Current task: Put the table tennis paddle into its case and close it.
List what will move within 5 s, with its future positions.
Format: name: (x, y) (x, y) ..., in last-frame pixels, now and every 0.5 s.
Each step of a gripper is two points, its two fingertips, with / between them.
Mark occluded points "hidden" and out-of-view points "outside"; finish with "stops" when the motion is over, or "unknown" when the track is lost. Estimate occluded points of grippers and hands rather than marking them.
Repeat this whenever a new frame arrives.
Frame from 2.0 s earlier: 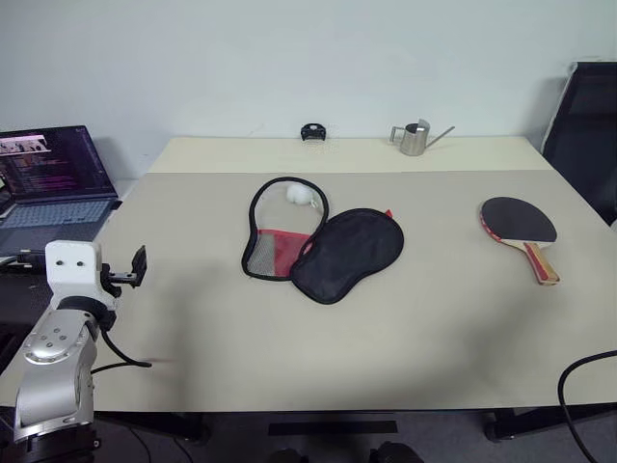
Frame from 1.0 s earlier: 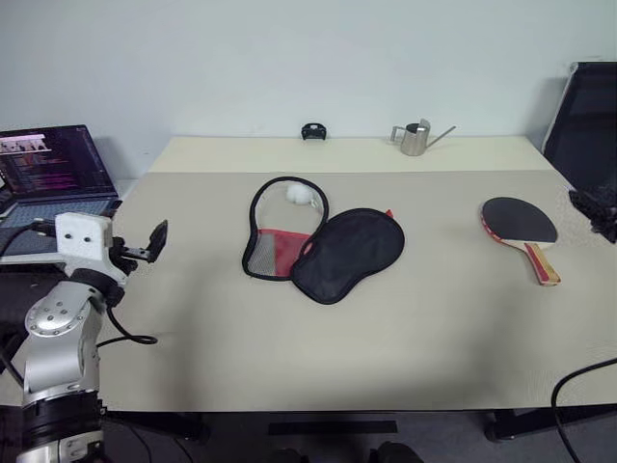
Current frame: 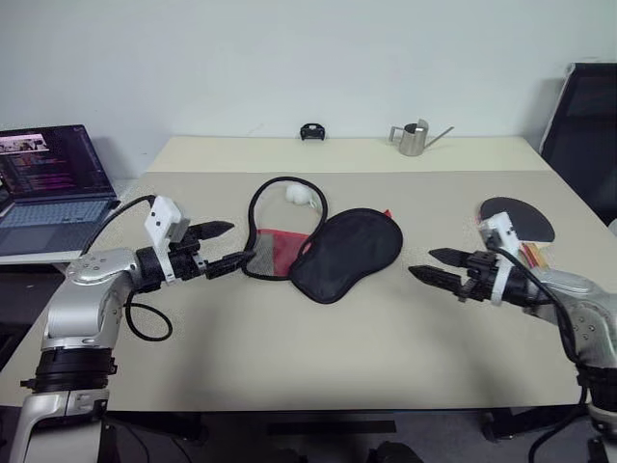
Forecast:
black and red paddle case: (323, 243) (323, 243) (319, 241) (319, 240) (323, 244) (345, 255) (370, 264) (378, 259) (383, 251) stops
white zipper charm: (300, 194) (300, 194) (295, 192) (295, 192) (297, 194) (309, 205) (323, 215) stops
left gripper: (256, 253)/(234, 225) (260, 259)/(241, 231) (260, 258)/(241, 230) (261, 258)/(241, 230) (267, 261)/(247, 231) (283, 268)/(266, 234) (302, 276)/(289, 239) (316, 281)/(306, 243) (320, 282)/(309, 244) (321, 282)/(310, 245) (330, 271)/(315, 235)
right gripper: (408, 268)/(428, 252) (347, 281)/(371, 276) (319, 279)/(337, 276) (324, 275)/(333, 273) (337, 279)/(344, 276) (373, 288)/(380, 286) (413, 296)/(419, 293) (428, 286)/(433, 283) (435, 276)/(441, 272) (450, 258)/(466, 253) (465, 244)/(495, 237)

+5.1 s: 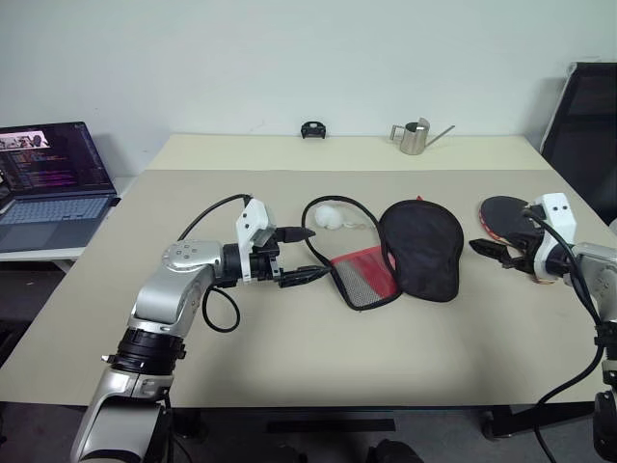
table tennis paddle: (517, 228) (517, 228) (515, 227) (512, 227) (503, 225) (499, 223) (498, 224) (495, 224) (493, 224) (491, 225) (504, 234)
left gripper: (332, 268)/(316, 232) (351, 263)/(337, 223) (349, 263)/(335, 223) (345, 263)/(332, 223) (341, 263)/(327, 223) (332, 262)/(316, 222) stops
right gripper: (469, 242)/(500, 234) (509, 247)/(543, 225) (508, 247)/(537, 227) (506, 251)/(530, 234) (502, 250)/(522, 233) (487, 229)/(512, 213) (483, 228)/(508, 213) (488, 235)/(509, 222) (485, 243)/(505, 230) (483, 250)/(501, 239) (496, 259)/(516, 249)

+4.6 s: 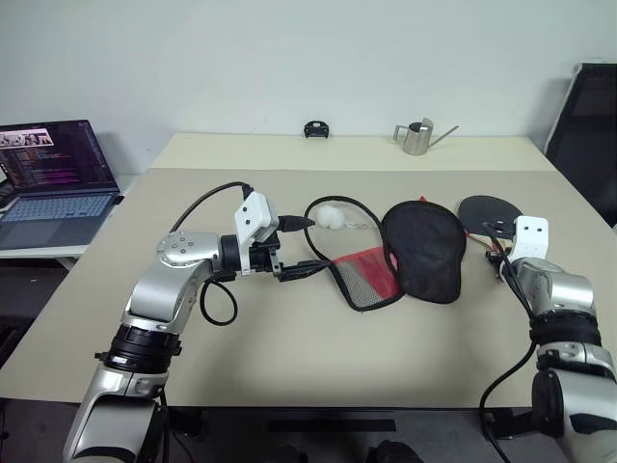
table tennis paddle: (494, 227) (506, 236) (514, 244) (509, 251) (505, 259) (504, 263) (506, 265) (504, 266) (489, 247) (454, 220) (426, 220)
right gripper: (486, 254)/(504, 242) (499, 261)/(519, 251) (507, 268)/(529, 258) (501, 276)/(525, 266) (495, 283)/(522, 275) (492, 287)/(520, 278) (495, 291)/(523, 283) (491, 290)/(514, 283) (477, 275)/(499, 268) (446, 254)/(466, 247) (419, 251)/(438, 244)

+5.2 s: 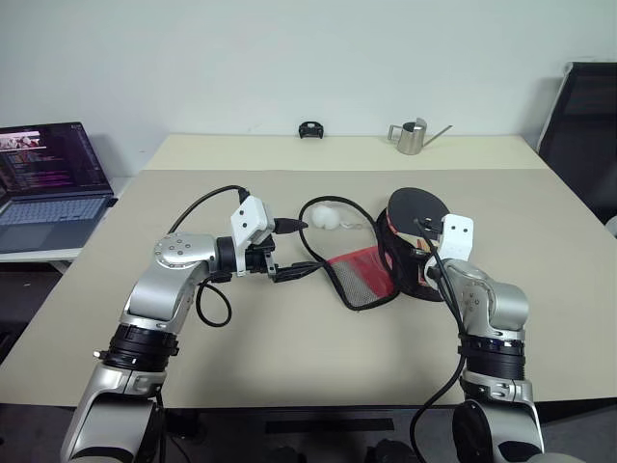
table tennis paddle: (419, 226) (416, 235) (417, 237) (417, 237) (416, 236) (417, 237) (420, 237) (421, 237) (423, 238) stops
black and red paddle case: (381, 252) (381, 252) (381, 252) (381, 252) (381, 252) (381, 252) (384, 253) (387, 252) (398, 247) (426, 242) (426, 249)
left gripper: (324, 263)/(308, 225) (324, 262)/(308, 224) (324, 262)/(308, 224) (318, 266)/(302, 229) (313, 270)/(296, 235) (304, 271)/(286, 240) (313, 271)/(295, 243) (336, 266)/(316, 241) (366, 254)/(344, 228) (416, 232)/(394, 202) (385, 219)/(363, 189)
right gripper: (412, 254)/(431, 248) (407, 263)/(428, 256) (408, 265)/(431, 258) (410, 251)/(437, 241) (413, 236)/(443, 223) (412, 248)/(434, 222) (416, 252)/(436, 223) (420, 251)/(440, 222) (427, 249)/(449, 222) (438, 249)/(465, 223) (440, 253)/(470, 235)

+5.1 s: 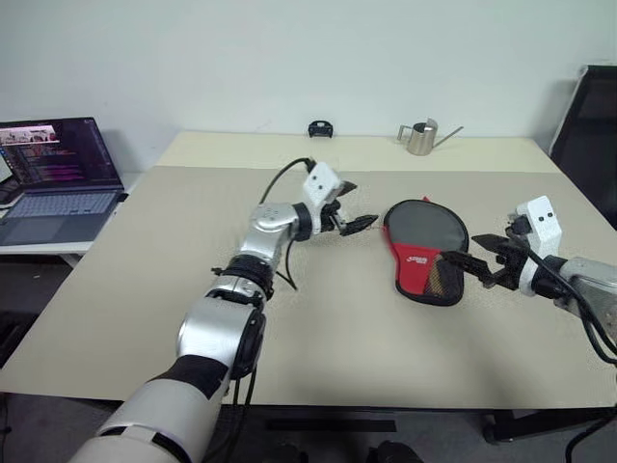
table tennis paddle: (426, 239) (421, 238) (416, 237) (407, 235) (401, 235) (391, 243) (364, 268) (371, 286) (379, 296) (384, 307) (384, 307)
black and red paddle case: (426, 250) (422, 249) (417, 248) (408, 246) (402, 245) (392, 254) (366, 281) (373, 302) (379, 315) (385, 325) (384, 325)
white zipper charm: (335, 217) (330, 216) (327, 217) (317, 218) (312, 220) (313, 219) (318, 223) (325, 232) (326, 237) (326, 244) (326, 244)
left gripper: (379, 216)/(357, 186) (344, 227)/(327, 192) (340, 221)/(323, 183) (342, 224)/(326, 185) (328, 238)/(311, 201) (309, 281)/(299, 242) (308, 311)/(303, 267) (308, 326)/(306, 281) (309, 337)/(309, 290) (301, 356)/(307, 305) (302, 358)/(307, 307)
right gripper: (441, 254)/(471, 237) (442, 251)/(470, 247) (435, 258)/(453, 263) (420, 256)/(432, 260) (412, 258)/(419, 262) (401, 267)/(408, 271) (377, 293)/(384, 297) (385, 315)/(392, 318) (390, 329)/(396, 334) (396, 340)/(402, 344) (408, 336)/(425, 339)

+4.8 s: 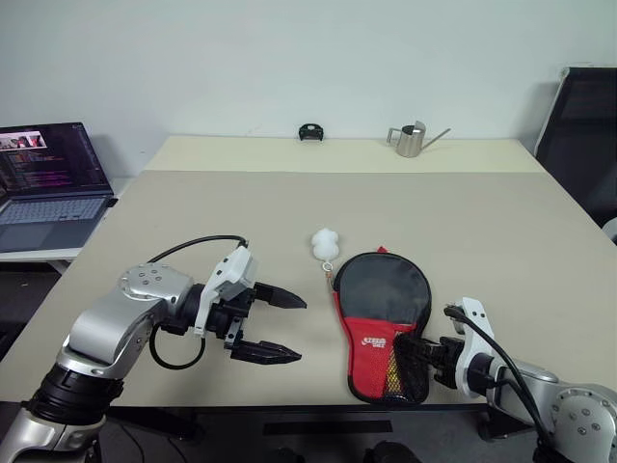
white zipper charm: (326, 244) (326, 244) (326, 244) (326, 244) (326, 244) (331, 245) (330, 247) (320, 243) (311, 241) (326, 240) (333, 242)
left gripper: (302, 357)/(308, 306) (302, 359)/(307, 308) (310, 310)/(300, 271) (324, 272)/(306, 245) (335, 243)/(312, 225) (344, 252)/(323, 233) (341, 254)/(324, 239) (329, 250)/(315, 237) (320, 248)/(308, 235) (333, 247)/(320, 235) (340, 248)/(327, 235)
right gripper: (394, 340)/(404, 345) (428, 331)/(456, 329) (389, 302)/(416, 281) (368, 304)/(393, 282) (352, 305)/(375, 283) (348, 304)/(372, 283) (349, 303)/(375, 283) (351, 303)/(378, 284) (349, 304)/(374, 283) (338, 305)/(364, 284) (339, 307)/(365, 287)

